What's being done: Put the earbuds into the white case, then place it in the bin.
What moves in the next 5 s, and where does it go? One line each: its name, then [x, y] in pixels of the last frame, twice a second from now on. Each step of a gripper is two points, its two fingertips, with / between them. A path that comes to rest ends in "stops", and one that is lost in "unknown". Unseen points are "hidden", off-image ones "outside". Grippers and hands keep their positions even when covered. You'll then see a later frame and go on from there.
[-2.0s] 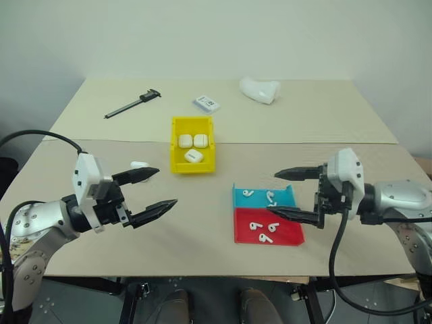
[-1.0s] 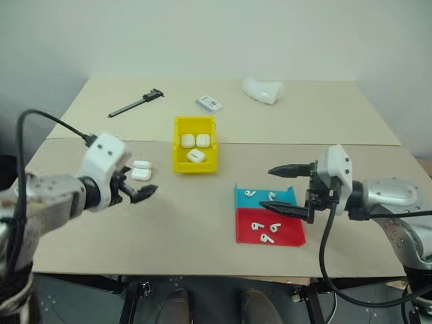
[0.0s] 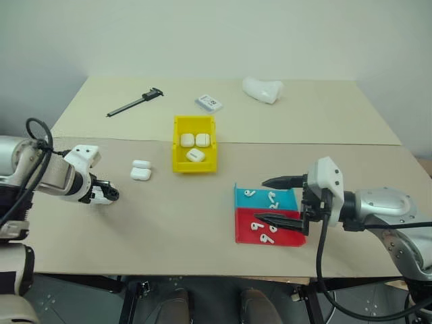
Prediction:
white earbud charging case: [103, 194] [103, 194] [103, 194] [117, 131] [178, 141] [201, 163] [211, 180] [212, 180] [215, 174] [224, 146] [233, 148]
white earbud: [274, 227] [274, 227] [274, 227] [274, 227] hidden [274, 227] [274, 227] hidden hidden [286, 115] [249, 123]
left gripper: [110, 184]/[118, 196] [111, 184]/[117, 198] [110, 182]/[116, 196] [113, 132]/[134, 135] [176, 139]/[193, 160] [199, 156]/[214, 186] [209, 170]/[223, 205] [210, 170]/[225, 205] [212, 165]/[228, 199] [220, 140]/[239, 171] [229, 144]/[248, 171]
right gripper: [261, 184]/[253, 215] [262, 183]/[253, 215] [263, 182]/[254, 214] [272, 176]/[262, 207] [269, 201]/[264, 223] [273, 215]/[272, 232] [274, 221]/[274, 234] [274, 224]/[274, 232] [275, 207]/[275, 212] [281, 114]/[277, 119] [246, 120]/[241, 127]

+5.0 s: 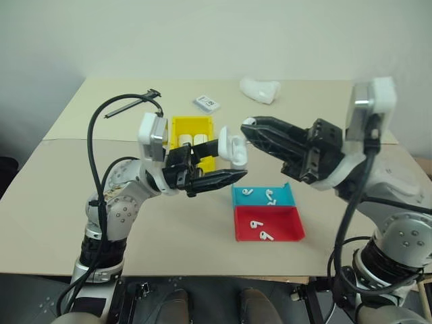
white earbud charging case: [233, 148] [234, 153] [231, 147] [220, 140] [208, 137] [204, 139] [203, 141] stops
white earbud: [249, 123] [240, 136] [236, 139] [224, 132] [211, 129] [207, 131] [206, 133] stops
left gripper: [229, 144]/[248, 171] [232, 148]/[248, 177] [228, 143]/[244, 172] [216, 135]/[235, 164] [203, 133]/[225, 160] [199, 135]/[222, 162] [198, 137]/[221, 164] stops
right gripper: [246, 120]/[241, 127] [238, 130]/[231, 139] [245, 130]/[232, 163] [253, 147]/[247, 175] [248, 171]/[254, 189] [244, 185]/[252, 196] [241, 188]/[249, 196] [239, 189]/[245, 194] stops

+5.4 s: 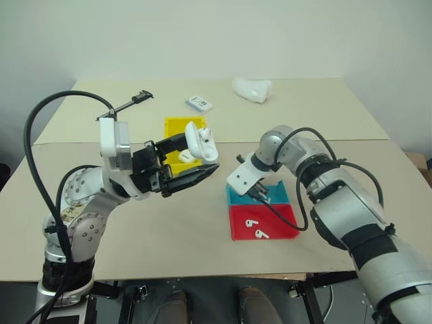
white earbud charging case: [201, 142] [204, 141] [209, 142] [220, 145] [228, 145] [232, 142] [231, 142] [242, 149] [250, 154] [239, 152] [219, 151]
white earbud: [205, 134] [208, 134] [214, 135] [225, 138] [232, 139] [236, 136] [235, 135] [245, 143] hidden hidden hidden
white earbud: hidden hidden [253, 162] [259, 133] [248, 131] [240, 144] [238, 152] [248, 157] hidden hidden hidden
left gripper: [196, 138]/[219, 165] [200, 137]/[221, 165] [206, 138]/[226, 166] [217, 141]/[235, 168] [226, 141]/[241, 168] [229, 138]/[245, 165] [229, 138]/[244, 163] [240, 146]/[254, 171] [246, 147]/[260, 172] [231, 141]/[246, 163] [200, 131]/[221, 151]
right gripper: [238, 190]/[242, 194] [242, 180]/[243, 186] [252, 158]/[251, 163] [260, 123]/[259, 126] [251, 121]/[248, 124] [240, 134]/[238, 137] [238, 136]/[234, 155] [250, 131]/[246, 135] [245, 144]/[243, 149] [249, 147]/[247, 150] [248, 152]/[246, 155]

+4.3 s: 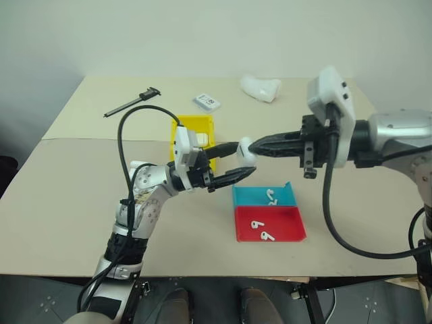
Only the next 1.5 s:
white earbud charging case: [246, 152] [227, 152] [208, 151] [200, 151]
left gripper: [243, 144]/[257, 168] [212, 135]/[231, 156] [181, 125]/[206, 143] [165, 137]/[189, 159]
right gripper: [250, 145]/[248, 148] [248, 150]/[247, 153] [247, 155]/[245, 158] [252, 162]/[251, 165]

